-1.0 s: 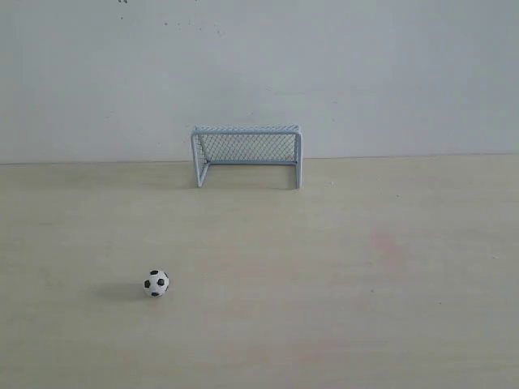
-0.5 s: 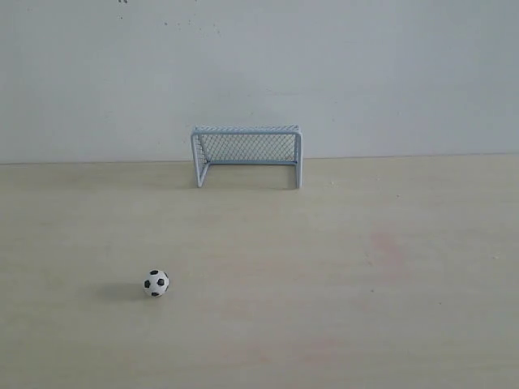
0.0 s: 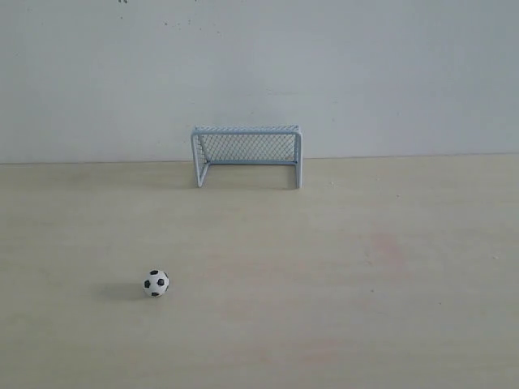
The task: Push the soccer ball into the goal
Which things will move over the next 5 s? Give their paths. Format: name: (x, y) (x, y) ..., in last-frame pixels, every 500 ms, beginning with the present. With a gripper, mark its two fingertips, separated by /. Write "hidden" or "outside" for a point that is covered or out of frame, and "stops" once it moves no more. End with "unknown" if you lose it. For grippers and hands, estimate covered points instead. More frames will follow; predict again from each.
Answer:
black and white soccer ball: (157, 283) (157, 283) (157, 283) (157, 283) (157, 283) (157, 283) (157, 283) (157, 283) (170, 269) (229, 213) (243, 209)
black robot gripper: outside outside outside (24, 140)/(2, 136) (72, 181)/(53, 173) (121, 213)/(105, 203) (150, 222)/(136, 212) (173, 231)/(161, 221) (169, 195)/(156, 188) (153, 12)/(133, 15) outside

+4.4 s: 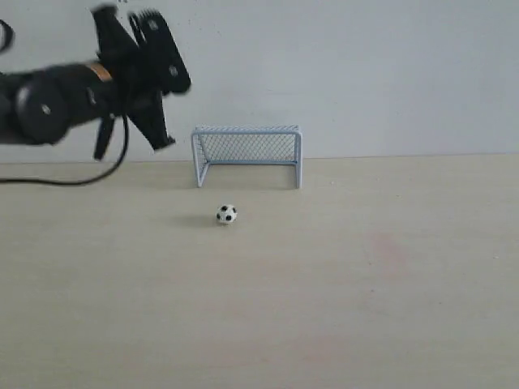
black and white soccer ball: (226, 214) (240, 210) (254, 205) (268, 201) (241, 227) (215, 253) (188, 279) hidden hidden hidden hidden

